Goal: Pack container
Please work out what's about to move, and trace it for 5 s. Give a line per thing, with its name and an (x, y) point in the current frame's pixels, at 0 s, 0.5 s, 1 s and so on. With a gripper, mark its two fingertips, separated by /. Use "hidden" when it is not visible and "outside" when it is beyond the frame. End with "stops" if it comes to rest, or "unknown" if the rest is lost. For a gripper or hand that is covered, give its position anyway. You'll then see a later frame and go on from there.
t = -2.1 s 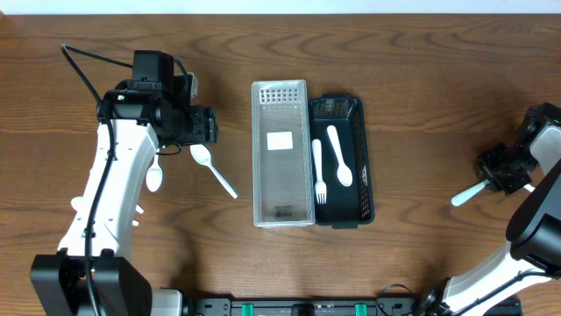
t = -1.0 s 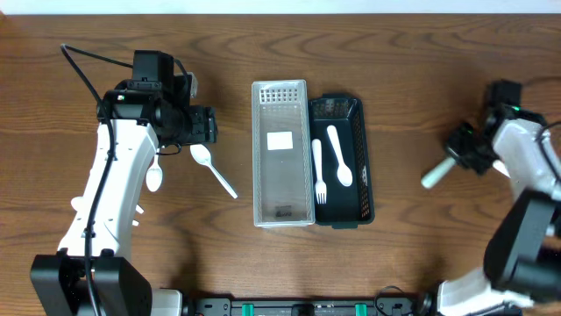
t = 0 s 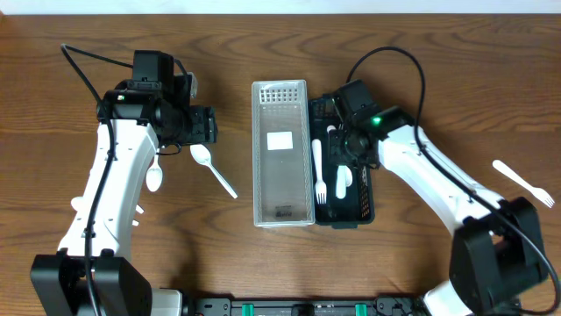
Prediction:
mint green plastic fork: (343, 165) (337, 168) (332, 170) stops
robot's right gripper: (337, 155)/(344, 155) (330, 136)/(350, 135) (480, 84)/(493, 114) outside/(556, 175) outside/(547, 212) outside/(551, 216) (553, 187)/(541, 221) (546, 184)/(538, 212) (540, 181)/(534, 205) stops

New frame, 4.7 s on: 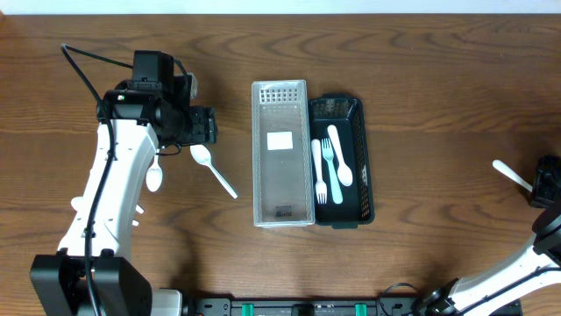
white plastic fork: (522, 183) (522, 183) (522, 185) (521, 186) (520, 187) (505, 140) (406, 122) (365, 153) (335, 178) (327, 187) (328, 188)
robot's left gripper: (183, 132)/(215, 130) (183, 132)/(215, 130) (183, 132)/(215, 130) (183, 132)/(215, 130) (183, 132)/(215, 130) (183, 132)/(215, 130) (182, 132)/(215, 130) (183, 132)/(215, 130) (182, 133)/(215, 131) (182, 140)/(215, 134) (181, 165)/(209, 148)
robot's right gripper: (540, 182)/(535, 205) (541, 182)/(536, 204) (541, 189)/(539, 199) (541, 190)/(539, 198) (537, 187)/(537, 195) (518, 123)/(524, 131) (399, 98)/(409, 98) (345, 136)/(354, 133) (319, 155)/(347, 143) (365, 88)/(411, 85) (406, 112)/(450, 120)

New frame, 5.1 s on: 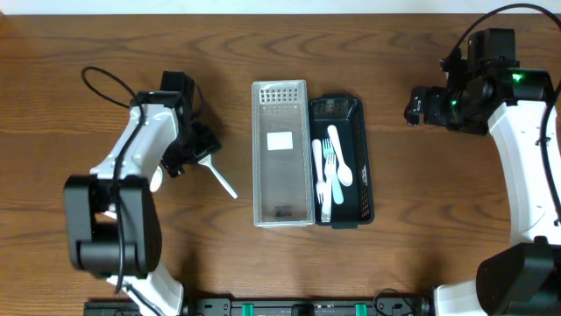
white plastic spoon: (212, 169) (212, 169) (212, 169) (212, 169) (216, 160) (220, 150) (242, 148) (290, 172) stops
robot's left gripper: (184, 169)/(211, 153) (193, 170)/(220, 157) (200, 172)/(227, 158) (205, 171)/(231, 158) (217, 166)/(220, 164) (215, 169)/(215, 168) (252, 125)/(253, 125) (271, 157)/(291, 161) (162, 126)/(208, 120) (116, 146)/(160, 138) (133, 151)/(172, 149)

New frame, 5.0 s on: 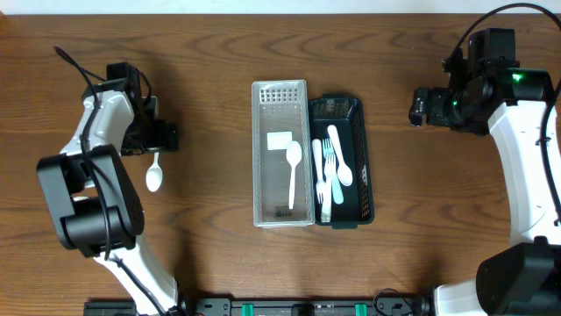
white plastic spoon: (156, 161) (156, 161) (156, 161) (160, 161) (162, 163) (209, 130) (275, 146) (275, 165) stops
robot's left gripper: (133, 151)/(172, 149) (140, 156)/(178, 155) (150, 158)/(172, 157) (159, 159)/(164, 159) (162, 162)/(162, 162) (211, 123)/(212, 124) (274, 138)/(278, 139) (253, 134)/(277, 138) (109, 148)/(143, 116) (96, 189)/(118, 153) (103, 193)/(129, 162)

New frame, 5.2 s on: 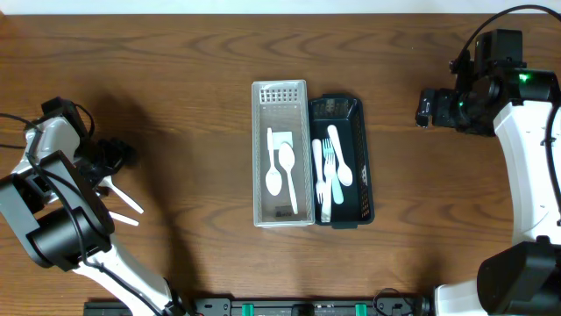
white plastic spoon: (115, 189) (115, 189) (121, 182) (123, 182) (189, 142) (257, 157) (280, 175) stops
robot's left gripper: (105, 193)/(131, 163) (109, 191)/(130, 167) (121, 183)/(124, 180) (123, 181)/(124, 180) (176, 124)/(176, 123) (266, 149)/(266, 149) (269, 161)/(287, 164) (135, 155)/(162, 138) (90, 223)/(103, 189) (103, 226)/(116, 196) (103, 220)/(116, 194)

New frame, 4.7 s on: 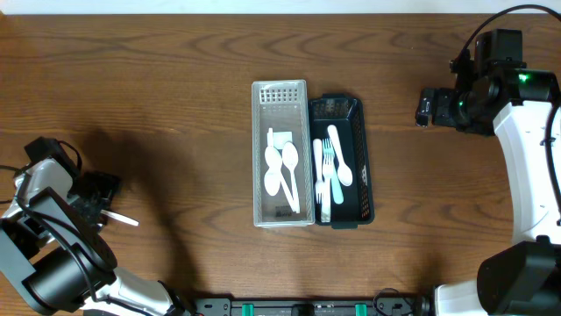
white plastic spoon: (292, 176) (292, 176) (292, 176) (292, 176) (292, 176) (292, 176) (286, 177) (278, 178) (276, 178) (276, 178) (290, 179)
white plastic spoon: (272, 164) (272, 164) (272, 164) (272, 164) (272, 164) (272, 164) (265, 164) (258, 164) (256, 164) (256, 164) (269, 167)
white plastic spoon: (282, 177) (282, 177) (282, 177) (282, 177) (282, 177) (282, 177) (275, 178) (265, 179) (263, 179) (263, 179) (279, 181)
white plastic spoon: (103, 211) (107, 206) (106, 207) (135, 190) (217, 160) (256, 169) (257, 173) (248, 176) (246, 176) (246, 176) (262, 180)
clear plastic basket: (282, 154) (282, 154) (282, 154) (282, 154) (282, 154) (282, 154) (275, 154) (266, 155) (264, 155) (264, 155) (280, 157)
robot's left gripper: (103, 223)/(117, 193) (110, 211)/(113, 204) (111, 208)/(112, 207) (127, 183)/(127, 183) (229, 156)/(230, 156) (264, 170)/(265, 170) (267, 166)/(268, 166) (248, 167)/(288, 171) (230, 112)/(276, 119) (152, 146)/(194, 135) (204, 171)/(243, 162)

